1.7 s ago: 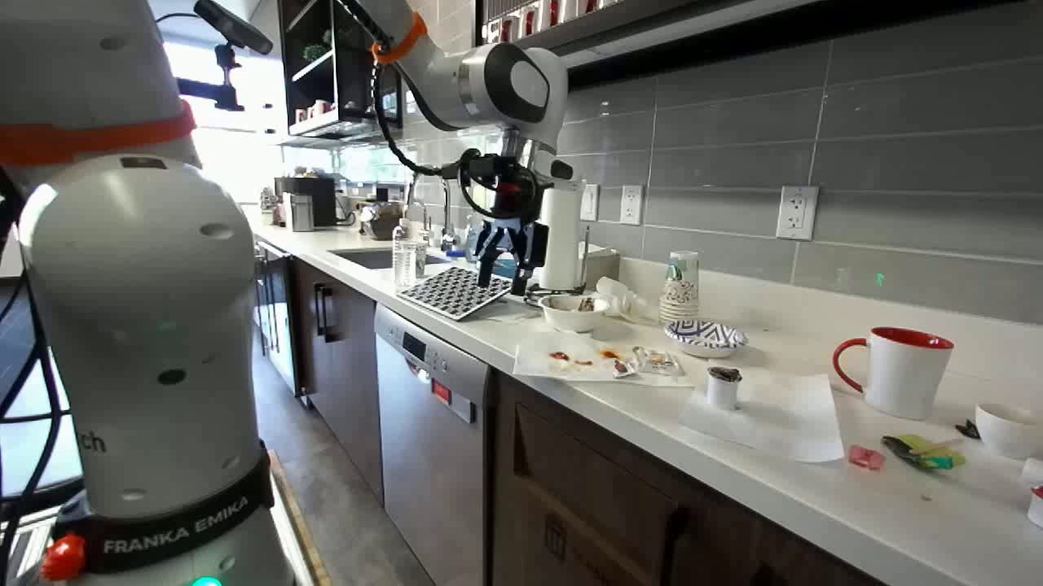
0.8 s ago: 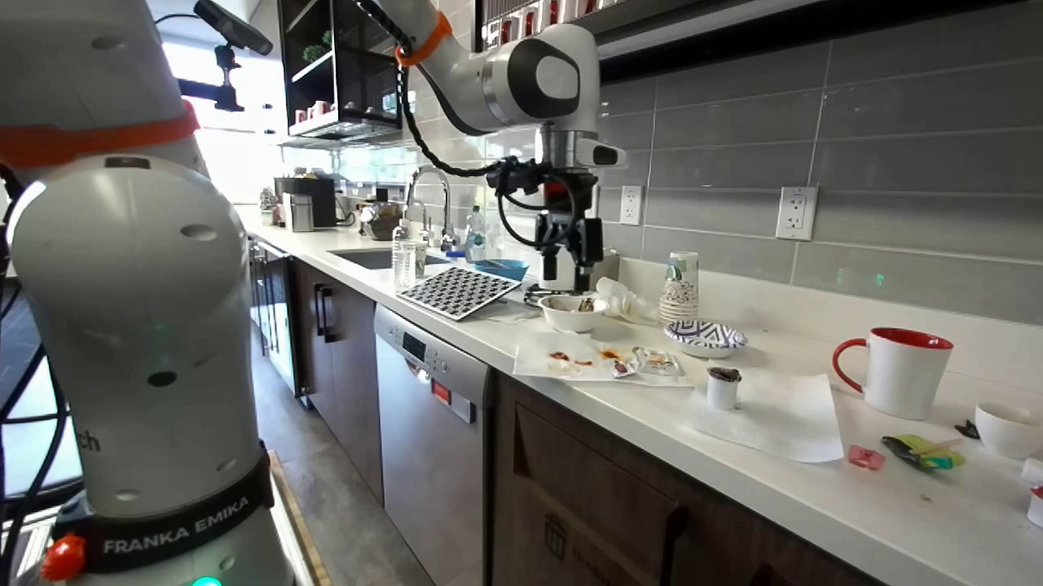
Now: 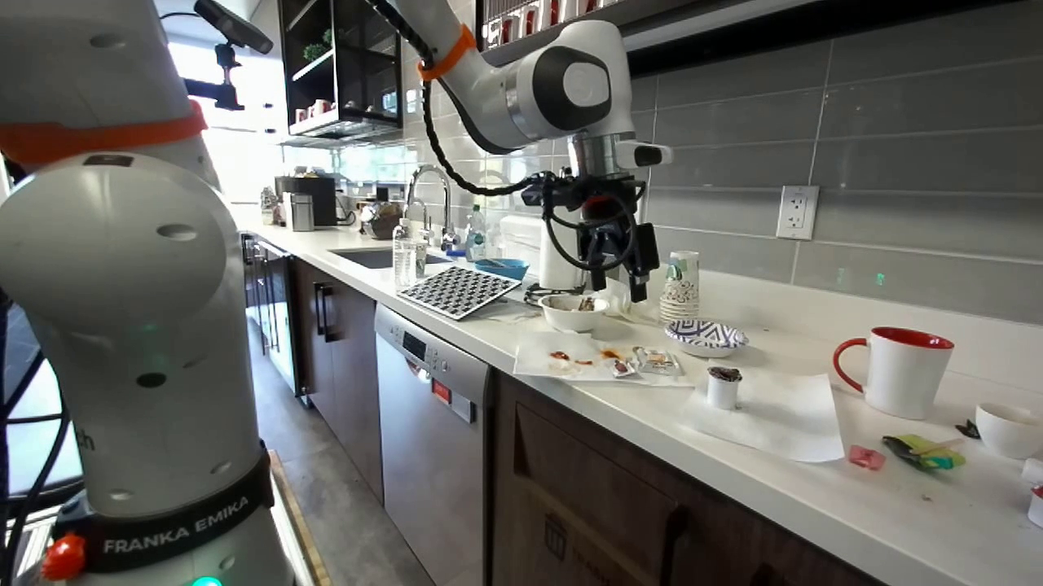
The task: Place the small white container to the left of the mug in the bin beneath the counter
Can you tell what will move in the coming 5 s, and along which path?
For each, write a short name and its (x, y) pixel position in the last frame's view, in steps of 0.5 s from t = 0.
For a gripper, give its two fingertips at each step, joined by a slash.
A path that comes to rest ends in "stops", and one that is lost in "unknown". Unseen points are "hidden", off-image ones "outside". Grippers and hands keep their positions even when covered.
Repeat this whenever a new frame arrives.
small white container: (722, 387) (722, 387) (722, 387) (722, 387) (722, 387) (721, 387) (721, 387) (728, 389) (738, 365) (697, 317) (603, 343)
gripper: (640, 301)/(602, 291) (702, 299)/(649, 293) (731, 330)/(673, 325) (733, 332)/(675, 327) (749, 351)/(687, 346) (755, 370)/(692, 364) (742, 386)/(707, 382) (740, 381)/(724, 380) (750, 361)/(735, 360) (711, 304)/(696, 305) (614, 334)/(600, 331)

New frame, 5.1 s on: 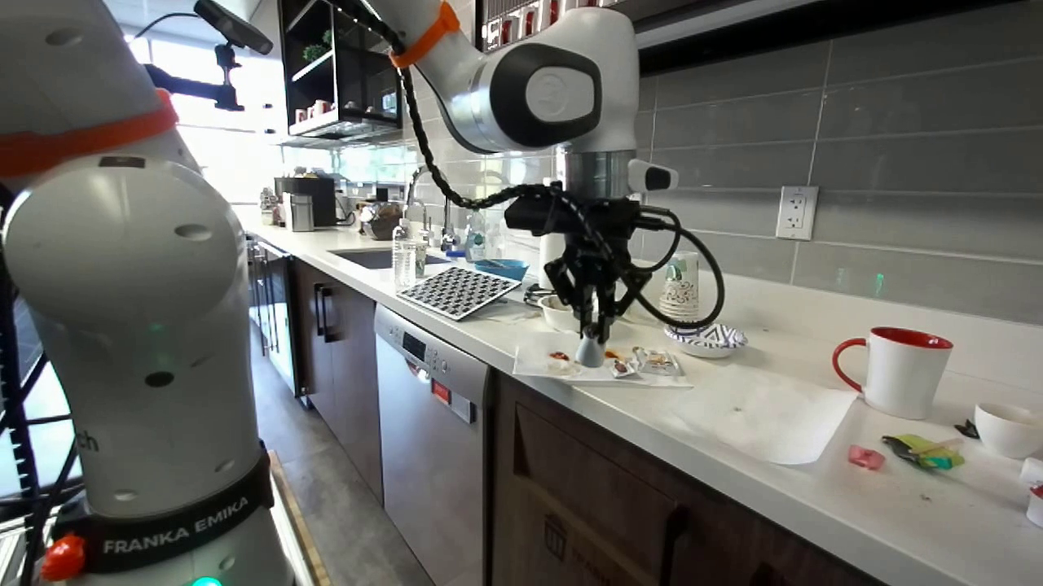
small white container: (590, 347) (539, 389) (530, 417) (525, 430) (533, 449) hidden hidden hidden hidden hidden hidden
gripper: (604, 341)/(590, 338) (551, 383)/(539, 377) (542, 412)/(531, 405) (538, 424)/(528, 416) (545, 445)/(534, 438) (531, 461)/(521, 454) (529, 467)/(518, 459) (539, 481)/(529, 472) (541, 494)/(532, 484) (555, 511)/(546, 500) (566, 519)/(559, 508)

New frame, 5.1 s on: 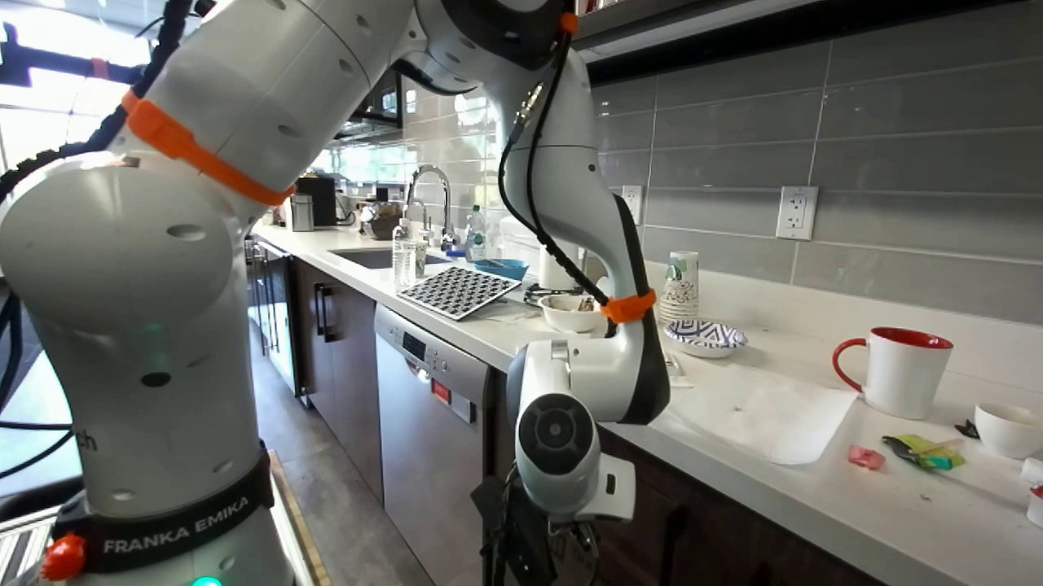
gripper: (567, 519)/(559, 508) (579, 503)/(572, 492) (580, 502)/(573, 491) (588, 505)/(582, 493) (596, 506)/(590, 495) (604, 506)/(598, 495) (609, 506)/(603, 495) (611, 507)/(605, 496) (617, 508)/(609, 498) (618, 514)/(608, 506) (618, 521)/(608, 515)

